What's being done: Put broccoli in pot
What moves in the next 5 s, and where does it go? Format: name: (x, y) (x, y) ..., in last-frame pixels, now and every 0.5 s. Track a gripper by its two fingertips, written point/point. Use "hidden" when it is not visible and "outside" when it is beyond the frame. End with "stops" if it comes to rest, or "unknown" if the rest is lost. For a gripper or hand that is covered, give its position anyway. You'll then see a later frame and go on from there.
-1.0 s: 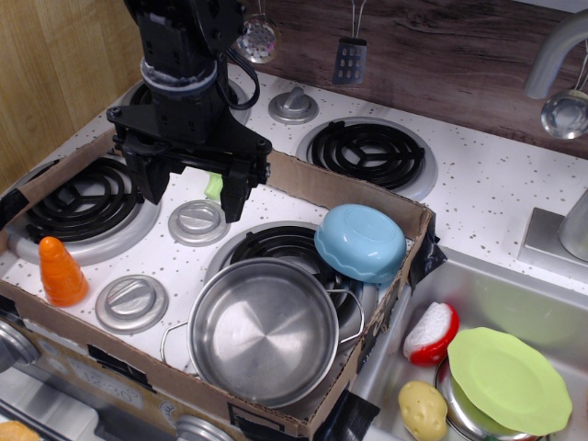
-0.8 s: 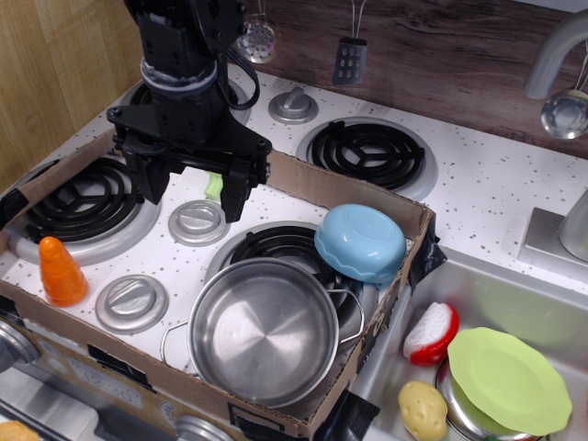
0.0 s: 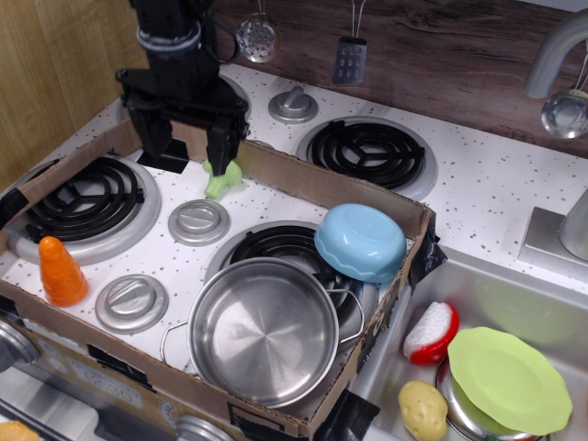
green toy broccoli: (221, 175) (221, 175) (221, 175) (219, 175) (209, 174) (200, 153) (196, 115) (186, 127) (210, 140) (215, 161) (211, 214)
black robot gripper: (155, 157)/(219, 175) (160, 133)/(216, 152) (172, 152)/(222, 170) (180, 163)/(231, 178) (187, 171)/(223, 181) (180, 151)/(216, 161) (175, 117)/(214, 126) (159, 127)/(207, 139) (180, 140)/(233, 154) (181, 163)/(241, 177) (177, 218)/(238, 230)

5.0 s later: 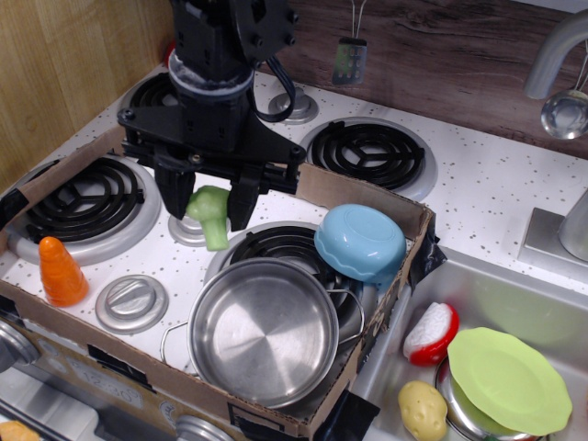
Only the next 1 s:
green toy broccoli: (211, 214) (208, 235) (243, 315)
black robot gripper: (177, 218)/(238, 230) (174, 239)/(236, 253) (184, 253)/(262, 273)

